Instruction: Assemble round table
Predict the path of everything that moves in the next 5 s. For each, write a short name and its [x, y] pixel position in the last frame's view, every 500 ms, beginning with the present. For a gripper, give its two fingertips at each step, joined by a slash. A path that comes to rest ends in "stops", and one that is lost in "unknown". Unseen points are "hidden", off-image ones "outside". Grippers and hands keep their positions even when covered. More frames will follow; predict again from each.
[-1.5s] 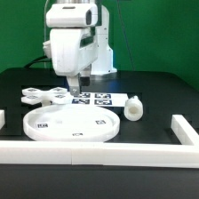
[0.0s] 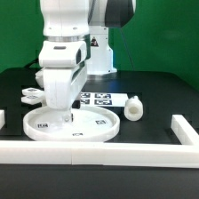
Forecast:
white round tabletop: [72, 124] [72, 124] [72, 123] [88, 128] [110, 132] [123, 132] [128, 132] stops
white cylindrical table leg: [134, 108] [134, 108] [134, 108] [136, 108] [140, 107] stops
gripper: [67, 121]/[74, 109] [68, 123]/[72, 112] [68, 121]/[72, 114] [82, 126]/[83, 118] [104, 130]/[104, 122] [124, 132]/[123, 123] [126, 132]/[125, 123] [118, 110]/[123, 100] [141, 88]/[154, 83] [134, 87]/[148, 84] [134, 89]/[150, 86]

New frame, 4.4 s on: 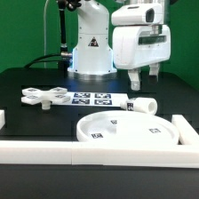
white round tabletop: [128, 132] [128, 132] [128, 132] [128, 132] [128, 132] [128, 132] [128, 132] [128, 132] [119, 129] stops
white cylindrical table leg: [140, 105] [140, 105] [140, 105] [140, 105] [140, 105] [140, 105] [140, 105] [140, 105] [138, 105] [137, 100] [137, 91]
gripper: [138, 88]/[151, 84] [132, 88]/[148, 86] [142, 88]/[161, 85] [143, 87]/[162, 83] [137, 93]/[156, 91] [133, 97]/[152, 94] [133, 104]/[153, 100] [132, 110]/[152, 106] [136, 110]/[148, 107] [136, 108]/[148, 105] [132, 81]/[145, 78]

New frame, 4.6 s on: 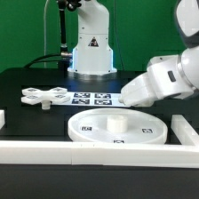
white cylindrical table leg: [137, 99] [137, 89] [137, 80] [138, 74] [140, 73] [134, 79] [127, 85] [123, 91] [122, 95] [121, 98] [120, 99]
gripper: [136, 104]/[148, 101] [131, 78]/[144, 76] [134, 81]/[148, 79] [132, 77]/[148, 74] [133, 73]/[151, 70] [127, 73]/[145, 72] [117, 73]/[135, 73] [116, 83]/[134, 83] [115, 88]/[133, 87] [114, 93]/[132, 92] [112, 95]/[130, 94]

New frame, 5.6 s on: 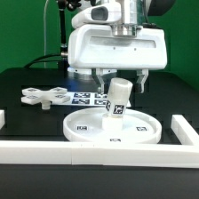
white round tabletop: [112, 127] [112, 127] [112, 127] [112, 127] [112, 127] [112, 128] [112, 128] [113, 128] [118, 128] [124, 129] [127, 129]
white cylindrical table leg: [118, 100] [118, 100] [118, 100] [118, 100] [118, 100] [117, 100] [116, 100] [116, 100] [119, 100] [123, 101] [127, 101]
gripper: [107, 94]/[134, 93] [105, 80]/[135, 80] [106, 83]/[135, 82] [110, 89]/[137, 84] [111, 91]/[139, 85] [105, 93]/[130, 86] [110, 93]/[125, 88] [108, 92]/[125, 88] [108, 91]/[130, 90] [114, 90]/[135, 91] [117, 89]/[134, 92]

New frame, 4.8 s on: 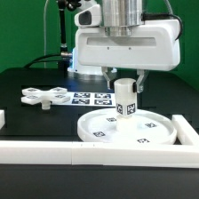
white cylindrical table leg: [126, 101] [128, 101] [131, 101] [128, 102] stops
gripper: [116, 89]/[135, 91] [124, 88]/[134, 91] [132, 87]/[135, 91] [132, 86]/[139, 92] [126, 87]/[146, 91] [117, 90]/[150, 89] [115, 92]/[150, 89] [116, 93]/[143, 87] [129, 94]/[142, 87] [131, 96]/[132, 88] [129, 98]/[124, 90]

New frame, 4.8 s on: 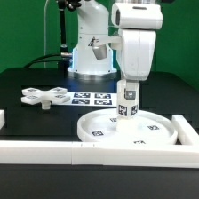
gripper: [130, 98]/[126, 89] [127, 97]/[125, 91] [126, 97]/[126, 92] [121, 97]/[132, 93] [120, 97]/[136, 94] [116, 96]/[138, 96] [117, 96]/[138, 97] [119, 95]/[135, 98] [129, 94]/[135, 98] [134, 95]/[133, 99] [129, 93]/[140, 99]

